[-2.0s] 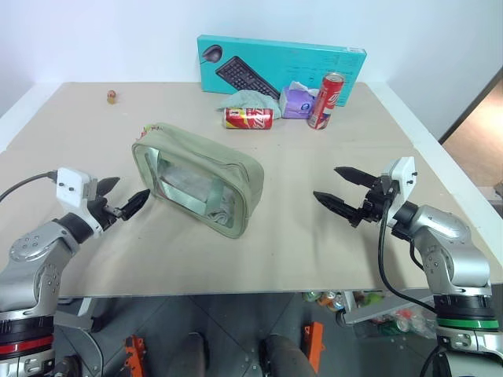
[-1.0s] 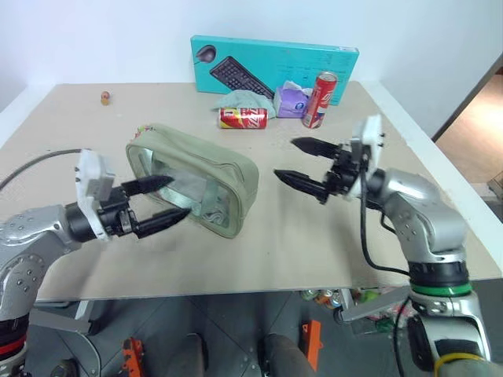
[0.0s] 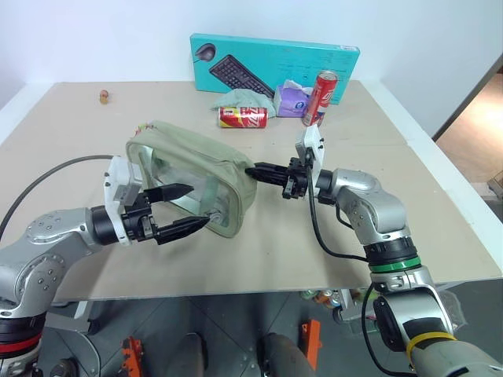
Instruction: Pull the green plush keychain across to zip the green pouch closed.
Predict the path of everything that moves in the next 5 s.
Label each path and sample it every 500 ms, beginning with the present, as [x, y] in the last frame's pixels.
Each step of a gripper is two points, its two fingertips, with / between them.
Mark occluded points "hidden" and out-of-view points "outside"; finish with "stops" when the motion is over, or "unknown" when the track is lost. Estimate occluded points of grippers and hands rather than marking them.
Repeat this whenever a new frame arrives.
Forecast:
green pouch with clear window: [193, 178] [209, 177] [242, 170] [242, 170] [242, 170] [243, 171] [248, 180] [253, 192] [247, 198] stops
green plush keychain: [142, 134] [157, 135] [184, 134] [184, 134] [184, 134] [184, 134] [183, 148] [177, 172] [172, 175] stops
left gripper: [194, 188]/[210, 218] [199, 185]/[215, 216] [204, 185]/[220, 216] [210, 189]/[224, 221] [222, 188]/[234, 222] [224, 183]/[238, 217] [221, 179]/[235, 212] [215, 173]/[231, 204] [177, 152]/[199, 173] [143, 159]/[166, 170] [162, 165]/[177, 182]
right gripper: [253, 164]/[244, 170] [272, 157]/[264, 163] [305, 133]/[299, 149] [311, 141]/[296, 168] [301, 153]/[283, 176] [295, 169]/[284, 177] [302, 173]/[293, 180] [316, 172]/[307, 180] [311, 186]/[301, 193] stops

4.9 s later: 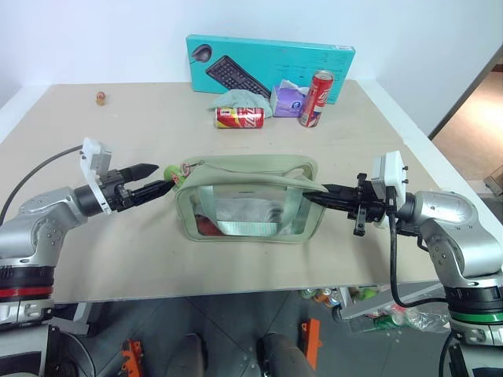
green pouch with clear window: [248, 199] [252, 199] [253, 197] [253, 198] [254, 197] [258, 192] stops
green plush keychain: [174, 176] [175, 172] [178, 168] [182, 155] [235, 154] [256, 155] [249, 159] [238, 159] [237, 159] [238, 157] [242, 156]
left gripper: [159, 167]/[175, 182] [174, 161]/[186, 181] [178, 162]/[182, 168] [174, 145]/[176, 149] [229, 141]/[232, 145] [252, 141]/[255, 145] [242, 143]/[253, 162] [214, 144]/[222, 165] [200, 161]/[210, 179] [200, 166]/[206, 175] [204, 167]/[207, 171]

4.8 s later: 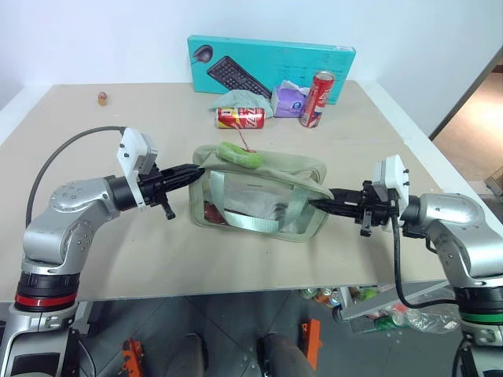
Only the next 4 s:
green pouch with clear window: [258, 193] [263, 194] [269, 194] [272, 193] [274, 189] [275, 185] [275, 183] [274, 186] [273, 188]
green plush keychain: [240, 156] [245, 156] [250, 156] [262, 151] [309, 141] [357, 131] [382, 149] [363, 185] [344, 221]
left gripper: [202, 167]/[205, 170] [207, 167]/[210, 171] [211, 168]/[214, 172] [214, 167]/[217, 171] [215, 163]/[218, 166] [216, 158]/[219, 161] [215, 154]/[220, 158] [209, 152]/[221, 159] [204, 149]/[222, 160]
right gripper: [317, 189]/[308, 202] [291, 173]/[284, 188] [265, 157]/[259, 174] [263, 147]/[257, 159] [311, 137]/[305, 146] [359, 126]/[354, 133] [387, 136]/[379, 143] [374, 149]/[360, 158] [362, 162]/[340, 173]

